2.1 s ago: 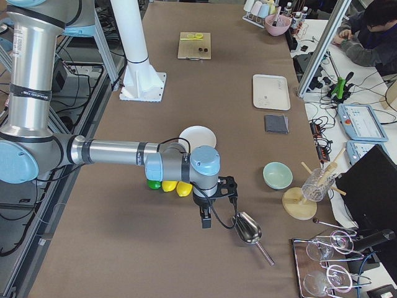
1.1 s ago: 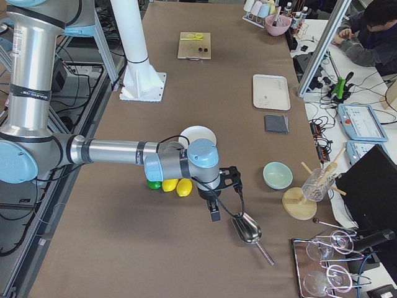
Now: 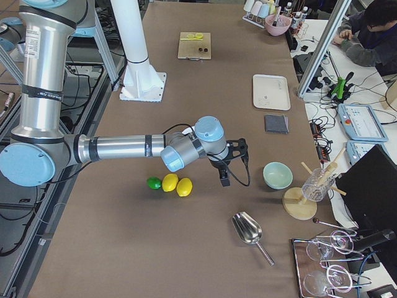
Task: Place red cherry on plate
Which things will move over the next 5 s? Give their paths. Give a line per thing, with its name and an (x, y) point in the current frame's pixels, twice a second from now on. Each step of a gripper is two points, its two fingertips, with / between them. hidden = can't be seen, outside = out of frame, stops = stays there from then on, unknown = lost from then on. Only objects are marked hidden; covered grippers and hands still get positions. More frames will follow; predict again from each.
round white plate: (197, 140) (197, 140) (197, 140) (197, 140) (196, 140) (202, 129) (209, 116) (211, 106) (211, 96) (211, 88) (211, 88)
robot's left gripper: outside (235, 4)/(232, 8) (234, 6)/(232, 10) (234, 6)/(232, 10) (234, 6)/(231, 10) (233, 7)/(231, 10) (233, 7)/(231, 10) (232, 11)/(230, 14) (227, 21)/(227, 23) (215, 39)/(215, 41) (206, 45)/(206, 51)
robot's right gripper: (225, 163)/(227, 182) (219, 146)/(219, 163) (200, 146)/(200, 162) (193, 149)/(192, 163) (195, 155)/(194, 162) (196, 152)/(196, 153) (205, 135)/(204, 135) (213, 107)/(213, 107) (208, 95)/(208, 97) (210, 90)/(208, 101) (226, 94)/(224, 107)

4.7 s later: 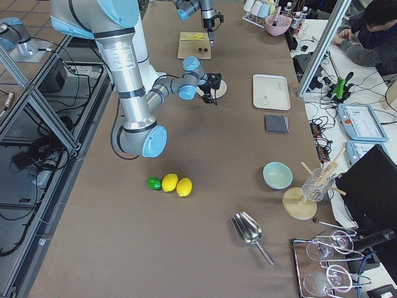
pair of dark red cherries: (203, 50) (203, 50) (203, 50) (203, 50) (203, 50) (203, 50) (203, 50) (204, 49) (206, 50) (209, 53) (209, 62)
robot's left gripper: (211, 43)/(212, 47) (205, 44)/(205, 50) (206, 44)/(205, 51) (204, 48)/(203, 52) (203, 48)/(203, 51) (203, 48)/(203, 51) (204, 49)/(203, 52) (204, 49)/(204, 51) (206, 49)/(206, 50) (211, 53)/(210, 54) (209, 63)/(209, 64)
robot's right gripper: (214, 90)/(212, 102) (230, 98)/(229, 111) (236, 106)/(235, 120) (242, 114)/(242, 129) (243, 118)/(244, 132) (243, 118)/(244, 133) (243, 118)/(244, 133) (244, 118)/(244, 133) (246, 122)/(247, 137) (248, 141)/(249, 158) (241, 165)/(244, 184)

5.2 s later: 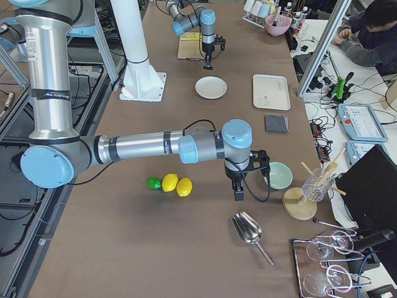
pair of dark red cherries: (208, 68) (210, 80) (213, 86) stops
robot's left gripper: (209, 69)/(209, 70) (211, 81)/(211, 82) (213, 82)/(213, 86) (219, 60)/(218, 67) (235, 14)/(232, 22) outside outside outside stops
robot's right gripper: (235, 176)/(238, 197) (221, 191)/(222, 214) (217, 196)/(218, 218) (212, 198)/(213, 220) stops

